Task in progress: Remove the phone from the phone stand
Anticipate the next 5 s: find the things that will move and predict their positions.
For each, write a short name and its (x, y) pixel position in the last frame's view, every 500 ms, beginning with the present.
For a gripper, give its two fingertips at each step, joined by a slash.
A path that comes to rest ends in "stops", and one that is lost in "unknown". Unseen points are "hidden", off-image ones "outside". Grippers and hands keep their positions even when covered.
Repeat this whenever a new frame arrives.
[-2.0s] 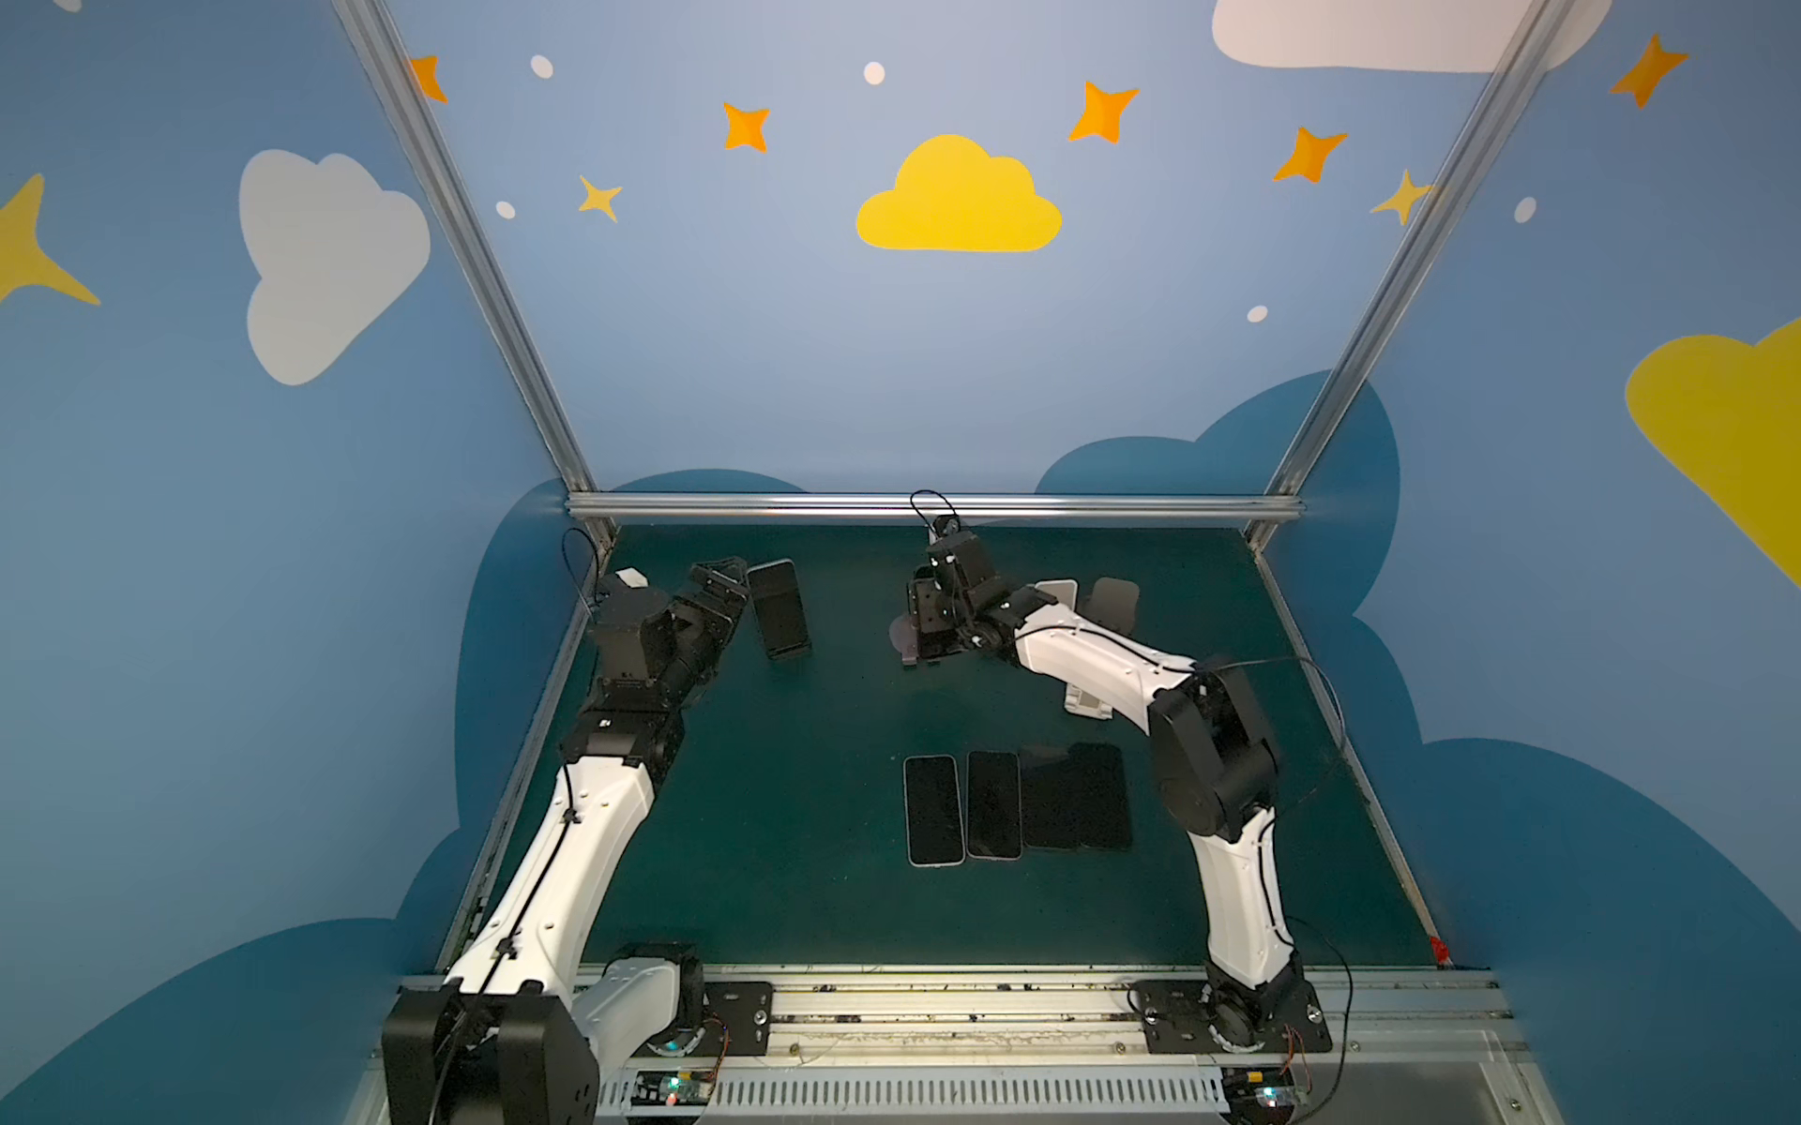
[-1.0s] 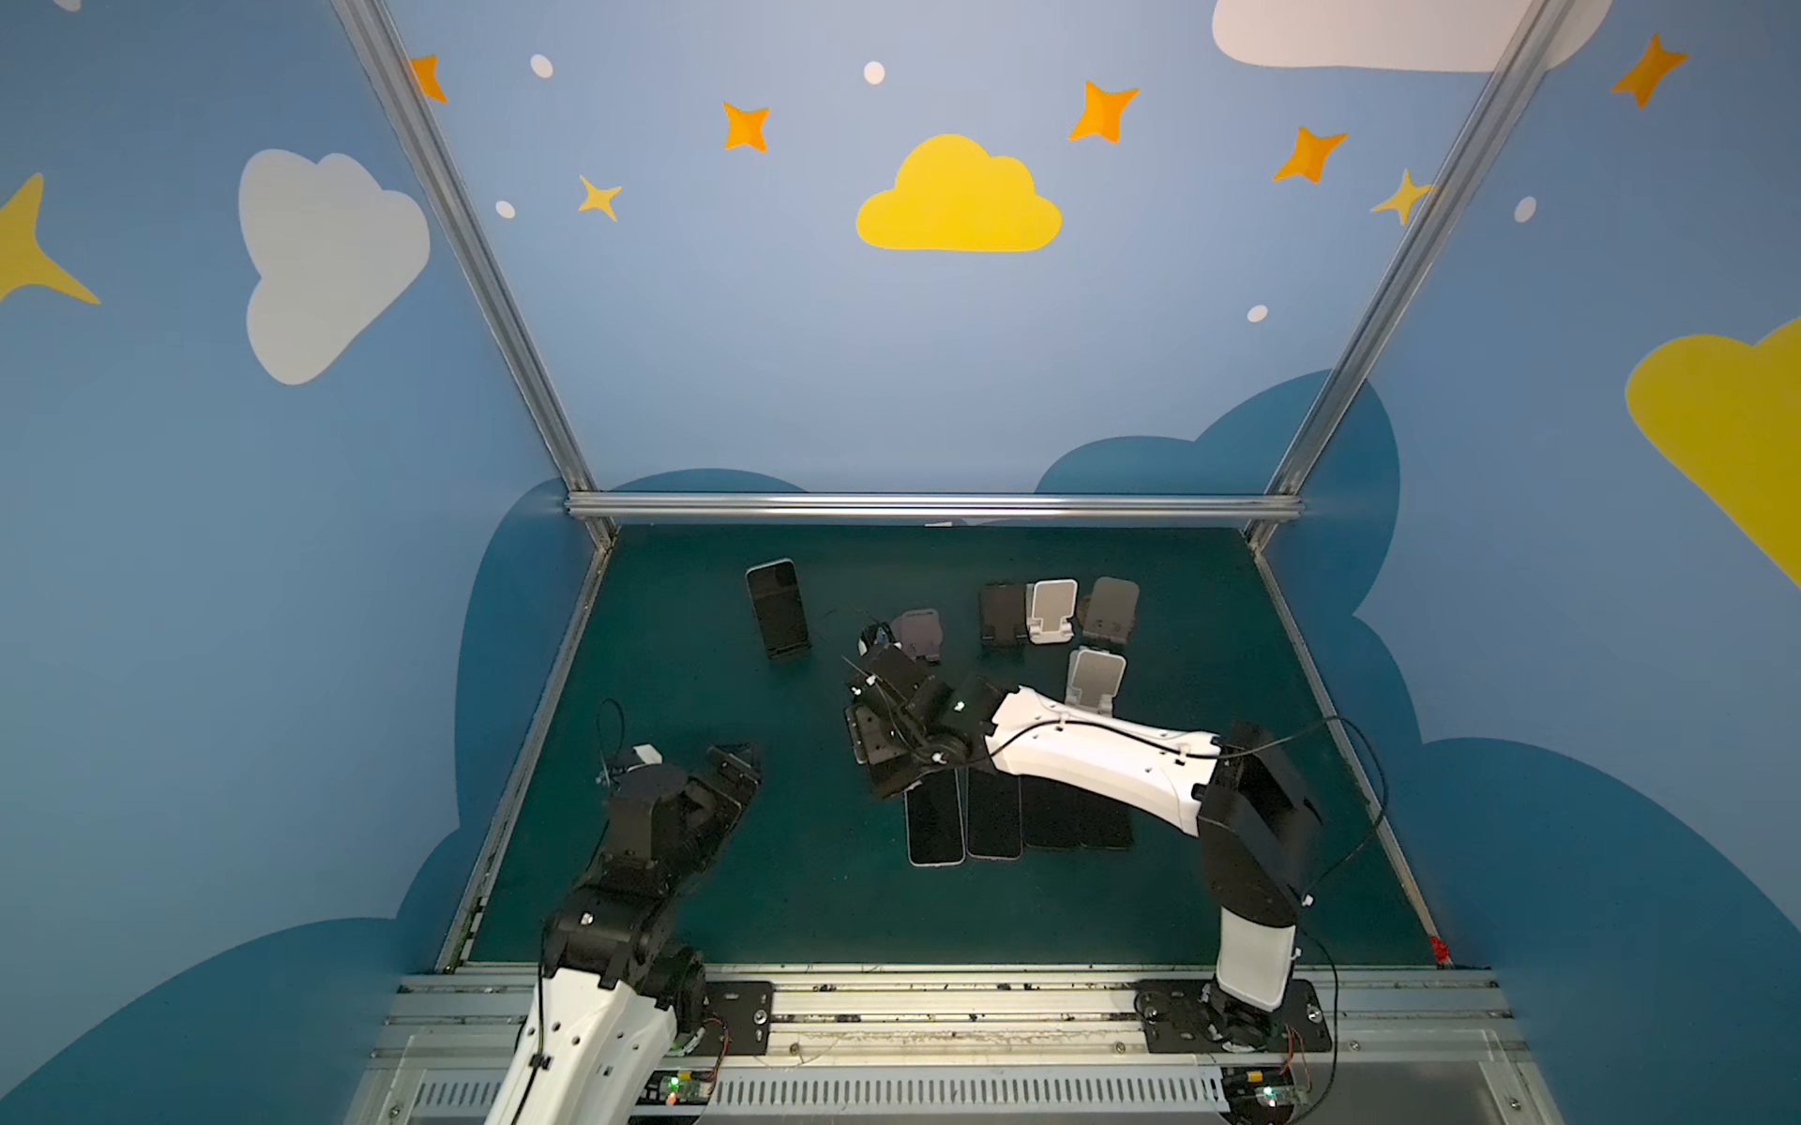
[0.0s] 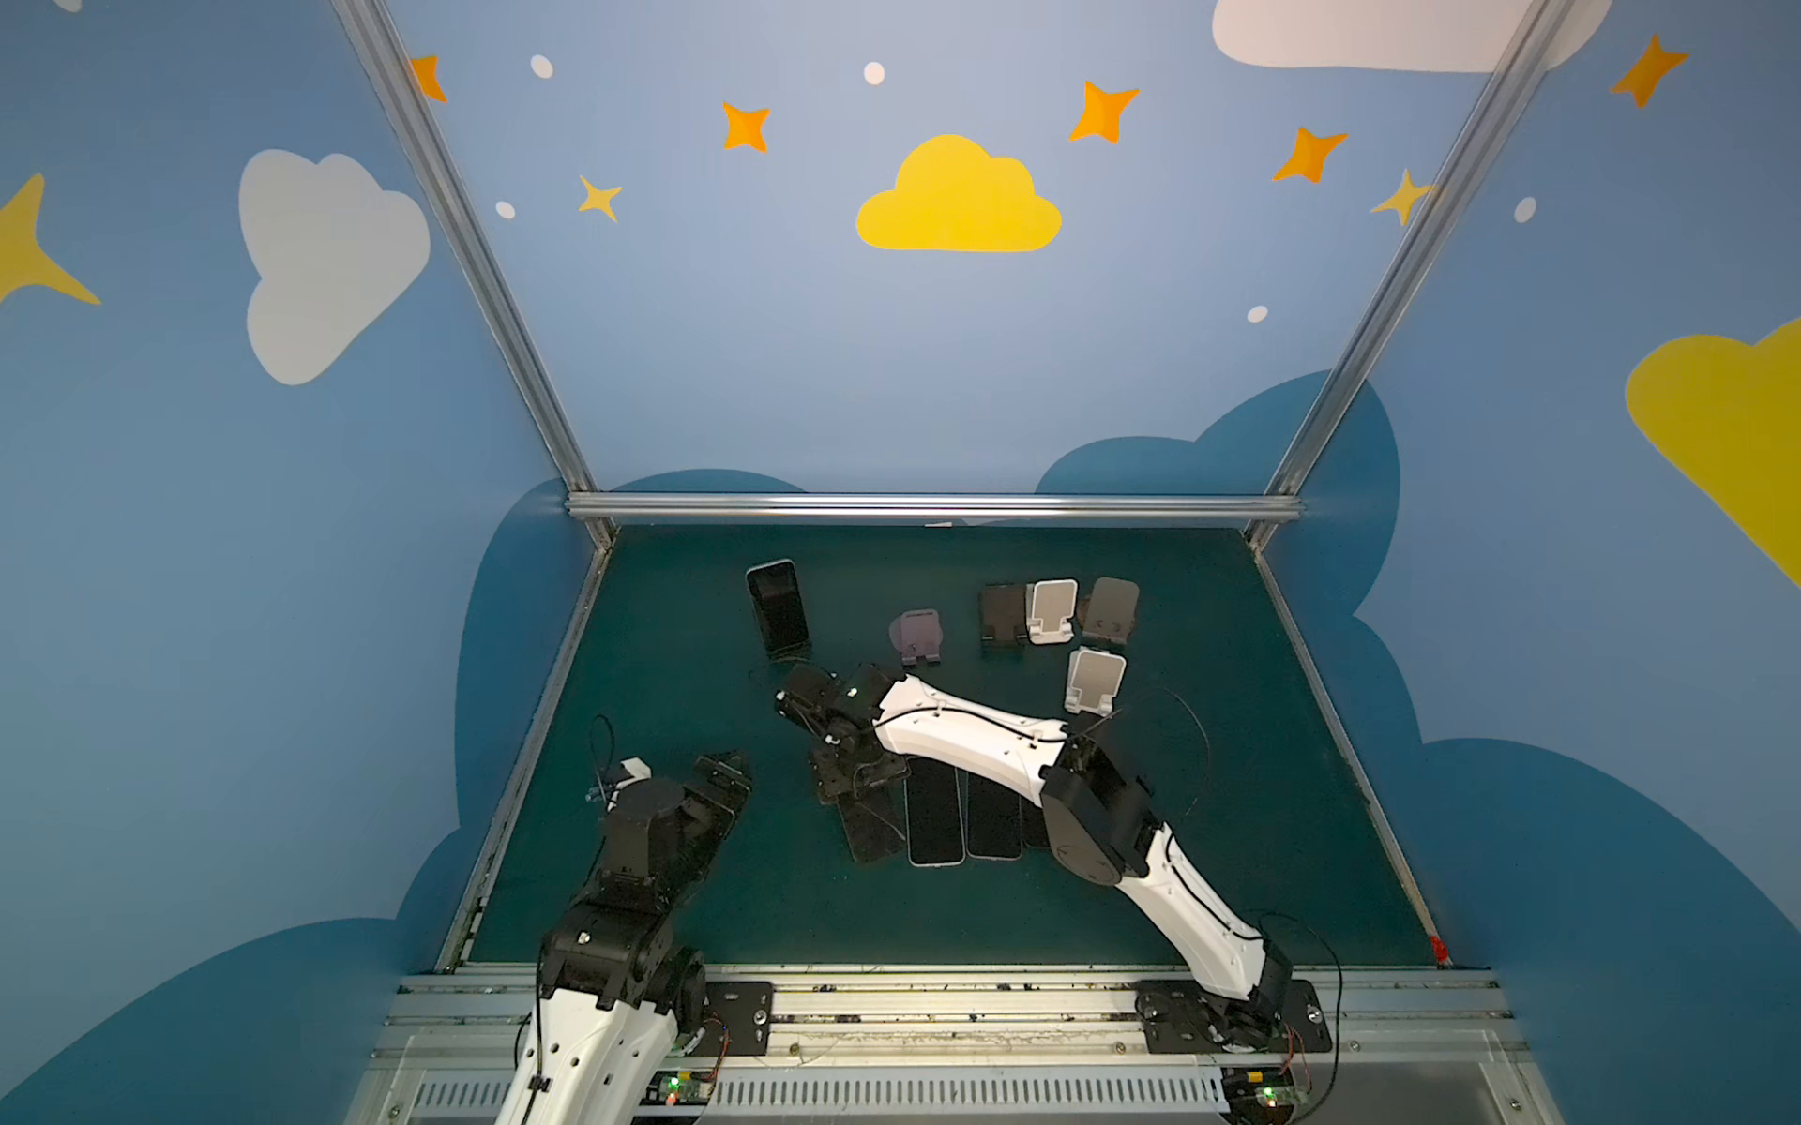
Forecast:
left gripper: (723, 751)/(748, 765) (726, 756)/(751, 770) (726, 754)/(751, 768) (724, 745)/(749, 759) (729, 739)/(754, 753) (731, 731)/(756, 748) (735, 719)/(761, 739) (738, 711)/(763, 731) (740, 706)/(766, 726) (740, 694)/(768, 716) (733, 704)/(759, 729)
right gripper: (833, 793)/(898, 782) (833, 795)/(900, 784) (826, 798)/(905, 782) (824, 796)/(908, 782) (819, 770)/(879, 778) (844, 681)/(858, 727) (886, 607)/(892, 647) (898, 616)/(907, 652) (913, 614)/(924, 648) (919, 587)/(928, 628) (947, 640)/(960, 685)

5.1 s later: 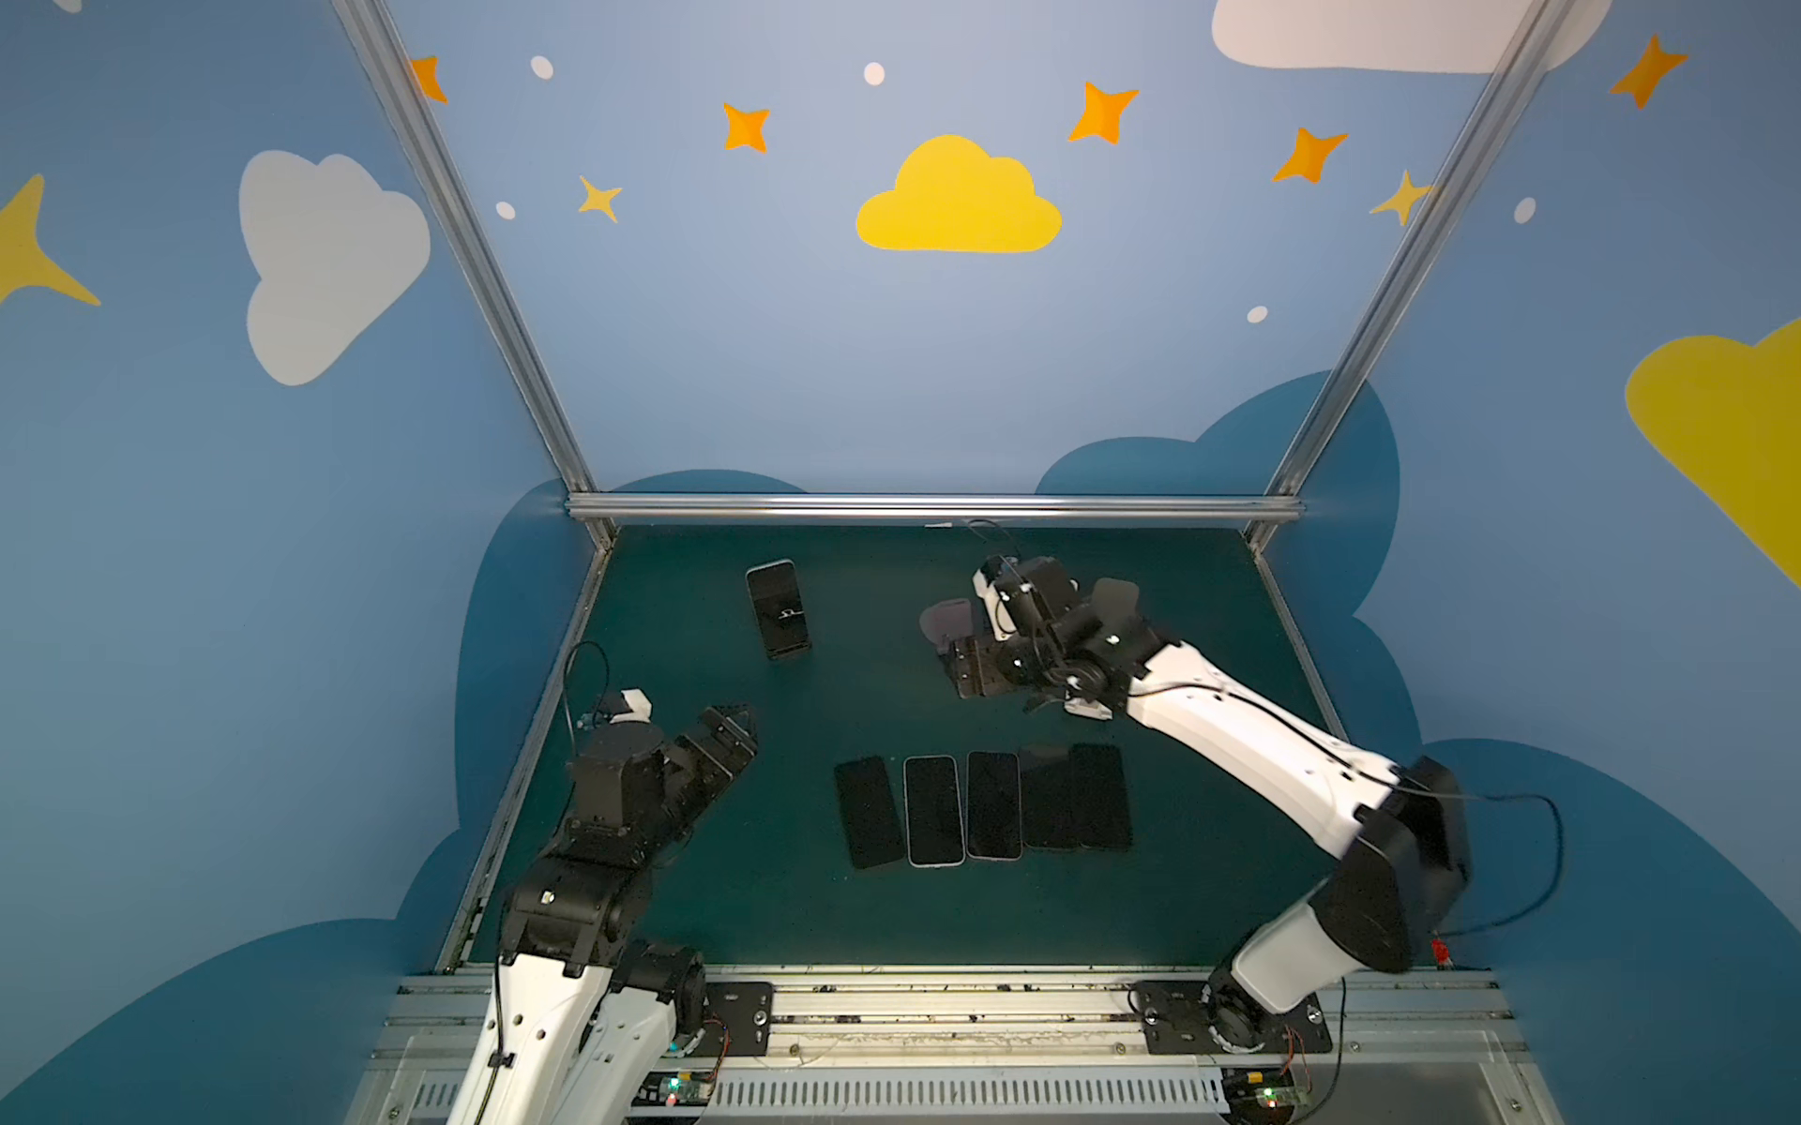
left gripper: (732, 706)/(757, 731) (737, 709)/(757, 734) (741, 687)/(767, 711) (790, 607)/(818, 640) (788, 598)/(830, 616) (781, 594)/(837, 597) (773, 596)/(829, 602) (768, 598)/(824, 603) stops
right gripper: (951, 650)/(965, 695) (1030, 695)/(1044, 750) (1034, 711)/(1048, 767) (1025, 709)/(1039, 765) (1023, 716)/(1037, 772) (1022, 723)/(1036, 779) stops

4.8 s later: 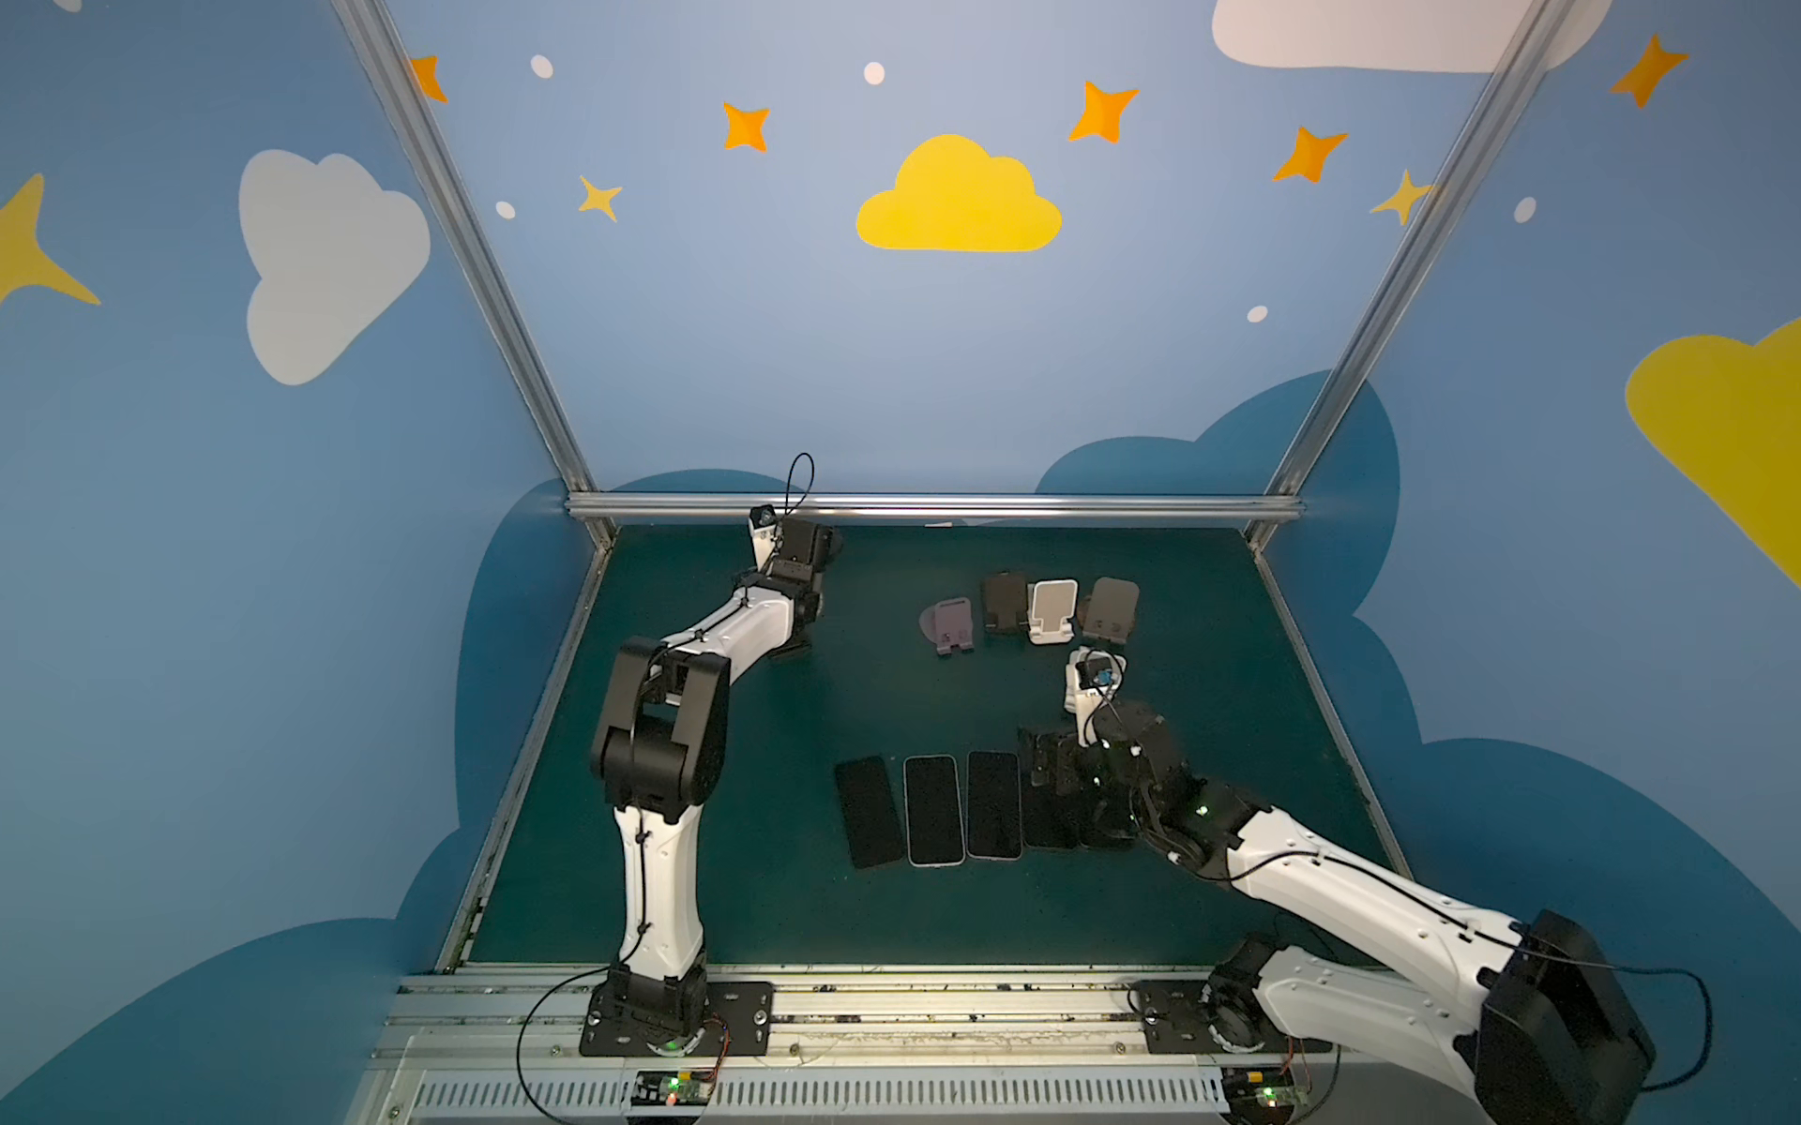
black phone with thin grey rim: (777, 607) (777, 607) (777, 607) (777, 610) (774, 624) (771, 636) (769, 652) (775, 695) (787, 757) (798, 811) (802, 824)
left gripper: (760, 607)/(816, 610) (757, 610)/(810, 607) (754, 610)/(808, 607) (754, 610)/(805, 607) (751, 624)/(802, 622) (748, 633)/(799, 630) (744, 645)/(795, 643) (749, 682)/(801, 679) (758, 736)/(814, 731) (766, 782)/(826, 776) (769, 793)/(831, 787)

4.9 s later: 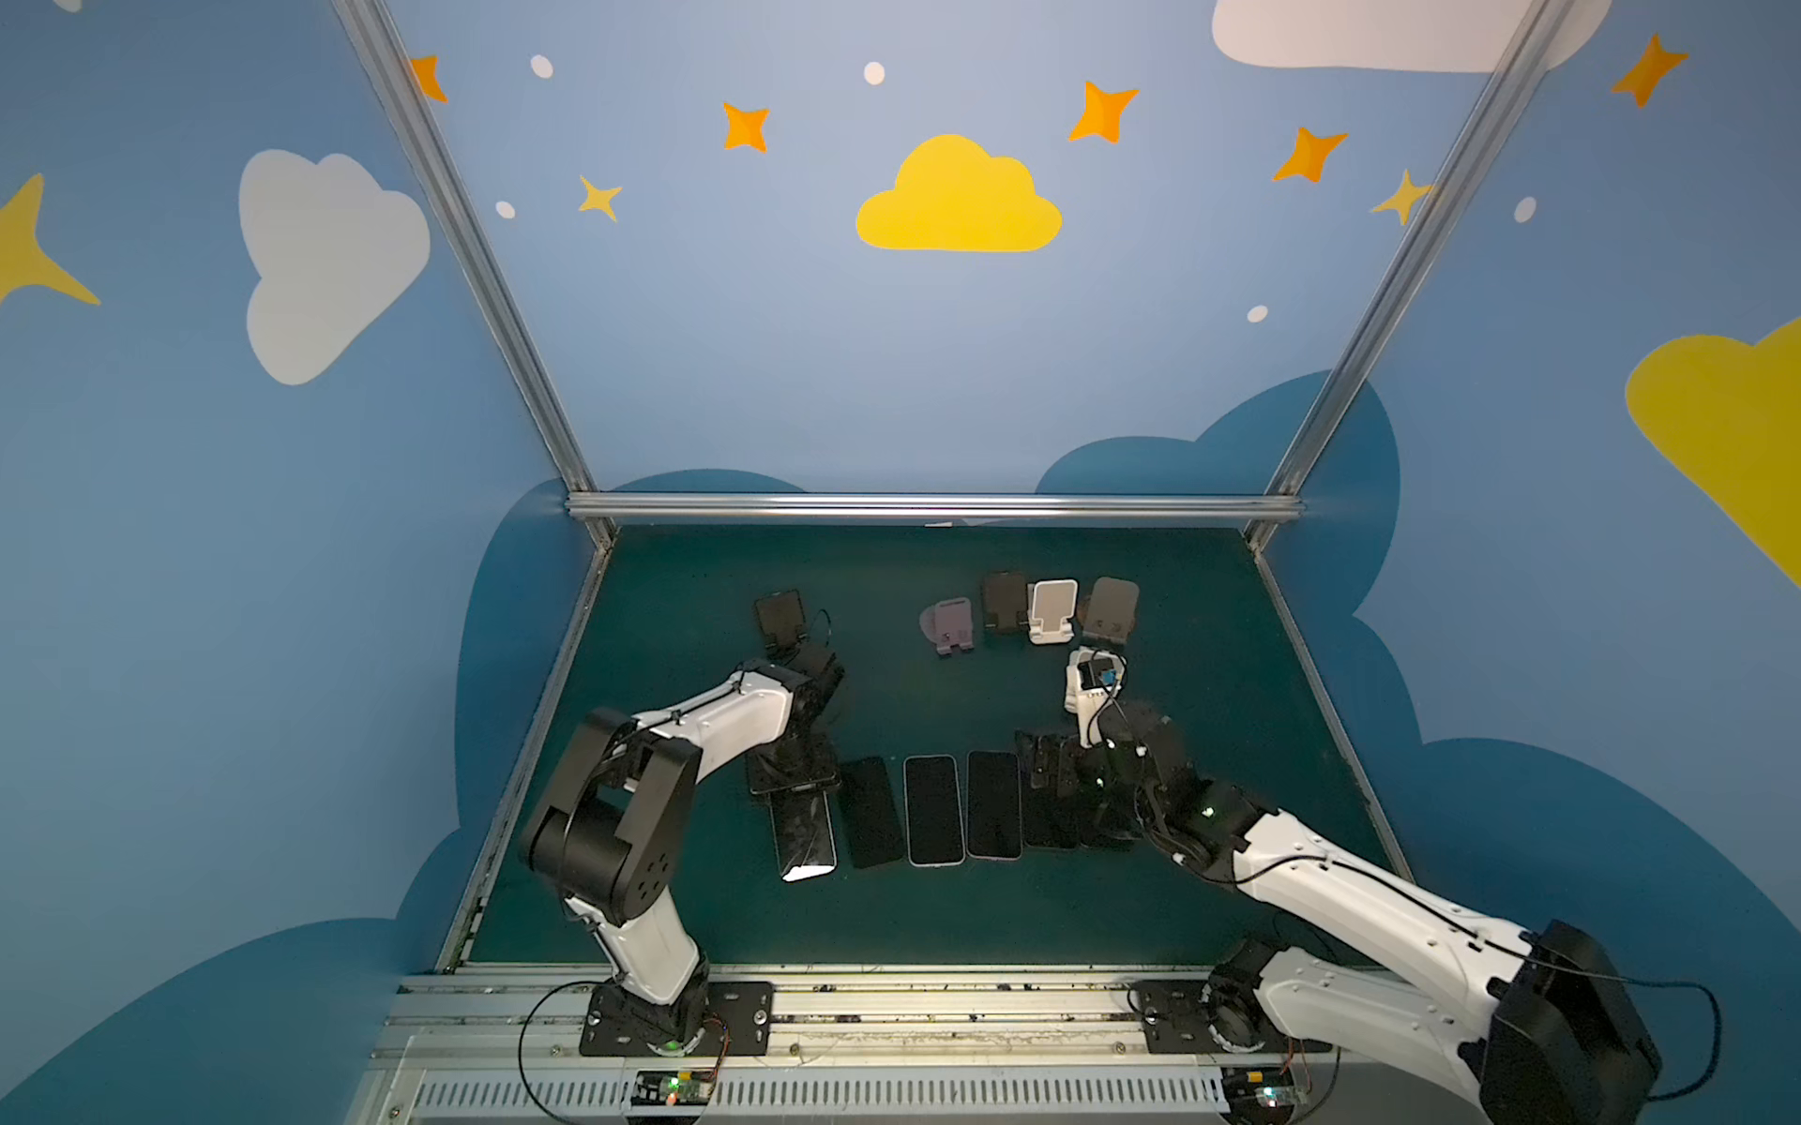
left gripper: (768, 793)/(830, 787) (771, 790)/(833, 787) (771, 796)/(836, 796) (771, 802)/(838, 798) (771, 810)/(840, 801) (785, 806)/(855, 798) (789, 770)/(848, 779) (782, 717)/(821, 751) (738, 690)/(787, 723) (675, 710)/(748, 713) (735, 692)/(752, 722)
right gripper: (1019, 734)/(1033, 787) (1019, 734)/(1033, 787) (1016, 737)/(1030, 790) (1014, 739)/(1028, 792) (1011, 740)/(1027, 793) (1010, 740)/(1027, 793) (1033, 718)/(1048, 772) (1072, 682)/(1082, 737) (1122, 659)/(1126, 713) (1164, 693)/(1166, 737) (1149, 707)/(1140, 735)

